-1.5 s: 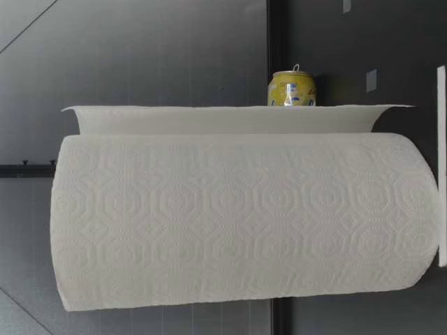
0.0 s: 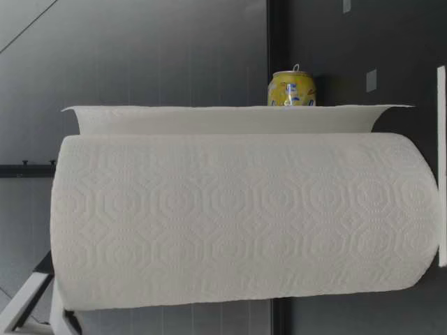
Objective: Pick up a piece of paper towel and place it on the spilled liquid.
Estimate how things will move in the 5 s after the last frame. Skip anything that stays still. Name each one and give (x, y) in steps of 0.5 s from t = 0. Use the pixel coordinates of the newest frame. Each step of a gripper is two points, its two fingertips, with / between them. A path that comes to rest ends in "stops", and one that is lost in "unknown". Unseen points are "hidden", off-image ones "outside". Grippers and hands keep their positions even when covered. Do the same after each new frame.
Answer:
white paper towel sheet: (229, 128) (229, 128) (229, 128) (228, 128) (227, 128) (225, 124) (223, 114) (220, 94) (310, 30) (313, 17) (295, 22)
left gripper: (57, 247)/(66, 250) (57, 247)/(66, 250) (57, 247)/(66, 250) (57, 248)/(66, 251) (57, 250)/(66, 252) (57, 251)/(66, 253) (57, 252)/(66, 255) (57, 249)/(66, 252) (56, 249)/(64, 251) (36, 249)/(47, 251) (15, 250)/(29, 250)
right gripper: outside (184, 63)/(197, 61) (229, 125)/(243, 122) (205, 126)/(219, 124) (197, 122)/(208, 120) (193, 119)/(205, 117) (200, 103)/(211, 101) (219, 74)/(230, 71) outside outside outside

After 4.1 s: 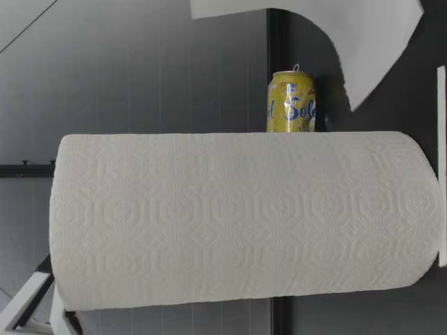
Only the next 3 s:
white paper towel sheet: (328, 17) (309, 17) (293, 26) (287, 39) (290, 40) (300, 39) (309, 39)
left gripper: (56, 248)/(64, 251) (31, 249)/(42, 250) (15, 250)/(29, 250) outside outside outside outside

